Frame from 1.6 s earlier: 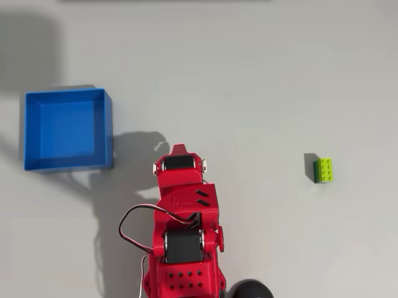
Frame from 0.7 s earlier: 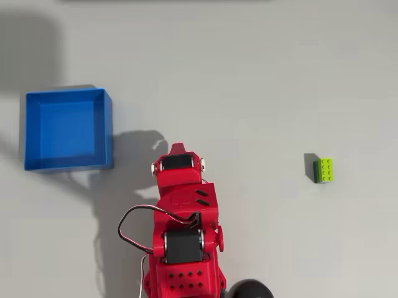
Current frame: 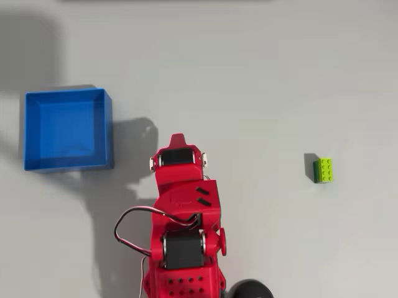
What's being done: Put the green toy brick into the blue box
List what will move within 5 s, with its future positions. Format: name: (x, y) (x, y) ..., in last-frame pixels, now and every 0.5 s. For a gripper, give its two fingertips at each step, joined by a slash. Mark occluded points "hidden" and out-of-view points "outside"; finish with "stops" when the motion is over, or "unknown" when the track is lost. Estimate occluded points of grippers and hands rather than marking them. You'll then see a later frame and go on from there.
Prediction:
green toy brick: (323, 170) (323, 170) (323, 170) hidden hidden hidden hidden hidden (321, 170) (312, 171) hidden
red robot gripper: (177, 135)/(178, 140) (207, 133)/(206, 140) (241, 135)/(238, 143) (292, 153)/(285, 161) (325, 160)/(308, 173) (340, 158)/(312, 176) (338, 160)/(310, 178) (335, 163)/(309, 179) (329, 167)/(308, 180) (319, 167)/(305, 177) (311, 155)/(298, 166)

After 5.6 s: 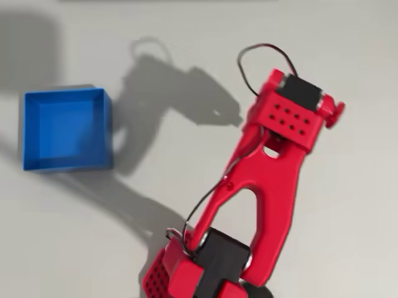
red robot gripper: (274, 123)/(266, 137) (190, 105)/(189, 121) (108, 108)/(115, 123) (65, 119)/(75, 132) (60, 121)/(71, 135) (57, 118)/(71, 136) (62, 115)/(77, 134) (87, 118)/(99, 134) (124, 125)/(131, 137) (161, 132)/(164, 141) (179, 138)/(180, 144)

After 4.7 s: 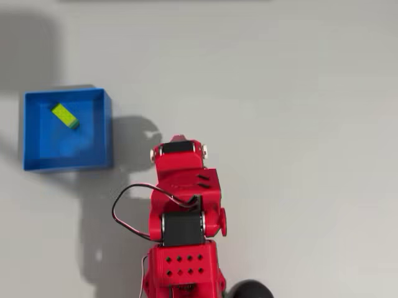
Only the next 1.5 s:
red robot gripper: (178, 136)/(179, 142) (180, 139)/(180, 145) (181, 143)/(182, 148) (182, 146)/(183, 151)

